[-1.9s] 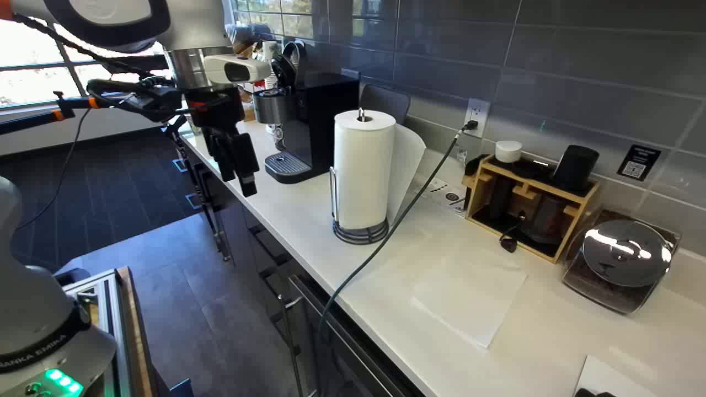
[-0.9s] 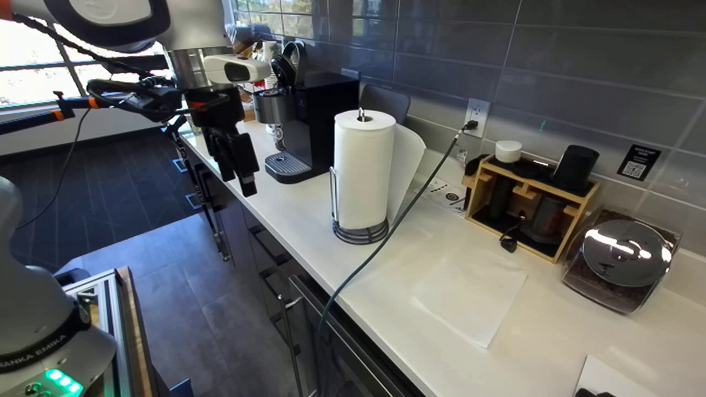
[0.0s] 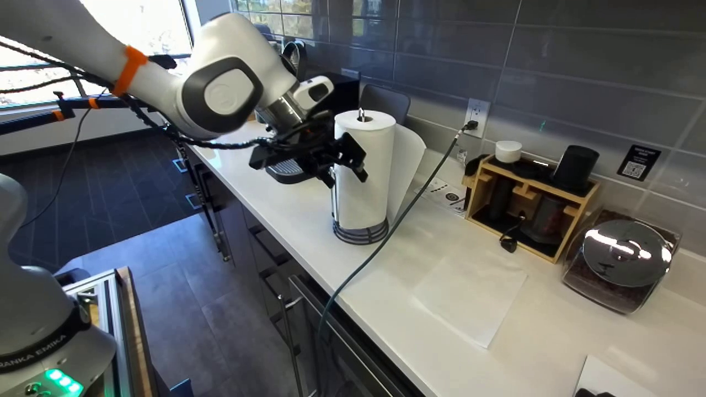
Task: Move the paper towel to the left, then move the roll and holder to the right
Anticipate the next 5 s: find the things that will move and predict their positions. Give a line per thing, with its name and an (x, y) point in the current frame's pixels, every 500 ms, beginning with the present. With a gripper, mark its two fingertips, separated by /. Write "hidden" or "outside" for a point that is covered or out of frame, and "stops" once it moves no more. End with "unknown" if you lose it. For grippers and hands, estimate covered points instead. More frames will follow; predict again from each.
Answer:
white paper towel sheet: (471, 293) (471, 293) (471, 293) (471, 293) (474, 294) (477, 294) (481, 294) (481, 294) (481, 294) (482, 295) (487, 296)
gripper: (365, 179)/(335, 187) (417, 212)/(382, 228) (420, 221)/(386, 234) (414, 275)/(380, 280) (450, 270)/(415, 275) (462, 283)/(427, 287) (473, 271)/(437, 273) (459, 273)/(422, 274) (448, 277)/(413, 277) (454, 277)/(420, 278) (467, 288)/(441, 289)

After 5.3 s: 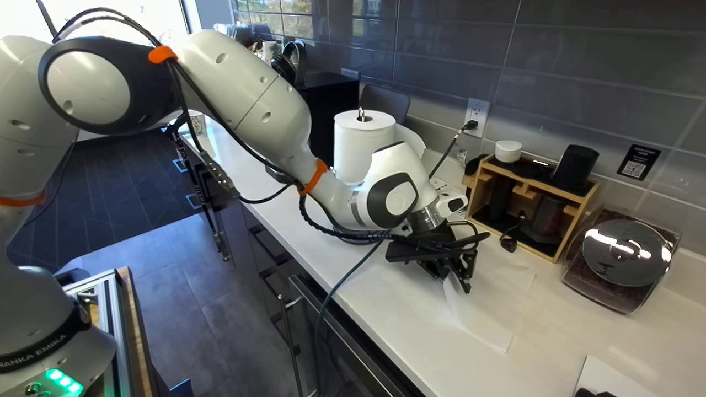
white paper towel sheet: (491, 297) (487, 295) (479, 292) (436, 272) (407, 262) (390, 249) (341, 229) (290, 208) (264, 180) (251, 166) (245, 172)
gripper: (469, 290)/(457, 290) (469, 288)/(469, 288) (462, 274)/(461, 274) (419, 252)/(419, 252) (404, 244)/(403, 244) (381, 241)/(381, 241) (314, 235)/(314, 235) (275, 194)/(274, 194) (256, 167)/(256, 167) (268, 153)/(268, 153) (270, 154)/(270, 154)

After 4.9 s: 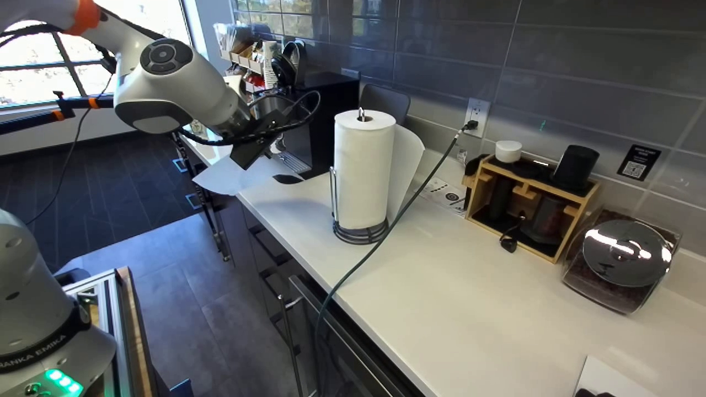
white paper towel sheet: (242, 172) (253, 172) (269, 181) (286, 190) (287, 191) (280, 188) (286, 186) (292, 193) (293, 200) (296, 202) (298, 204)
gripper: (269, 156)/(269, 156) (270, 145)/(270, 146) (269, 152)/(269, 152) (281, 179)/(281, 180) (293, 181)/(293, 181) (304, 176)/(304, 176) (311, 171)/(305, 184) (311, 159)/(297, 183) (309, 143)/(293, 168) (302, 122)/(284, 146) (326, 107)/(305, 129)

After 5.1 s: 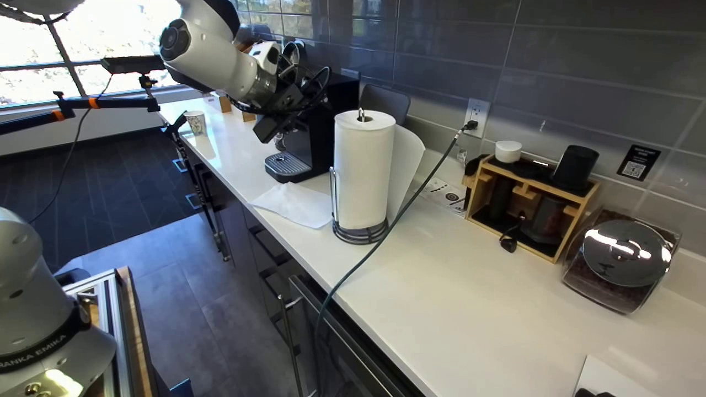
gripper: (329, 107)/(306, 130) (327, 110)/(304, 131) (337, 127)/(310, 144) (327, 72)/(299, 92) (349, 69)/(321, 97) (350, 72)/(321, 103) (347, 57)/(323, 93) (340, 21)/(324, 62) (335, 1)/(331, 39) (325, 41)/(311, 71) (341, 45)/(322, 74)

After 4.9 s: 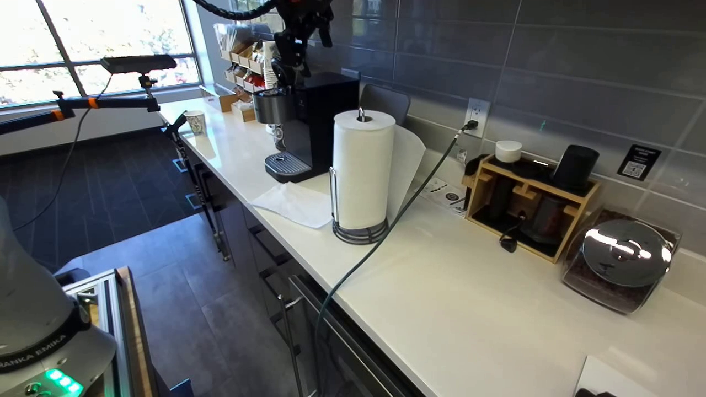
gripper: (329, 49)/(309, 77) (365, 38)/(352, 70) (374, 50)/(360, 78) (368, 63)/(348, 87) (348, 63)/(320, 81) (344, 68)/(311, 84) (357, 84)/(321, 97) (381, 90)/(345, 102) (384, 90)/(348, 103) (386, 107)/(350, 116) (378, 111)/(361, 116)

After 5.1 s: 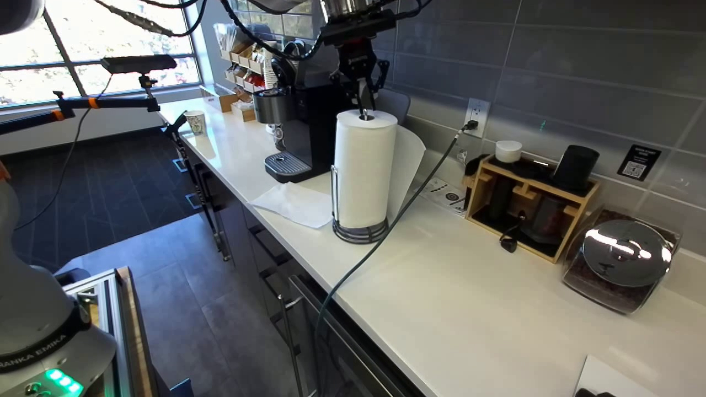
paper towel roll and wire holder: (365, 176) (363, 172) (360, 164) (355, 139) (382, 135) (412, 155) (424, 184) (431, 214) (449, 243) (461, 251) (462, 255)
gripper: (375, 110)/(363, 114) (363, 113)/(360, 113) (359, 96)/(356, 97) (353, 65)/(350, 65) (378, 44)/(374, 44) (421, 66)/(417, 67) (420, 76)/(416, 76) (439, 130)/(435, 130) (460, 161)/(456, 160) (466, 162)/(458, 160) (473, 122)/(443, 118)

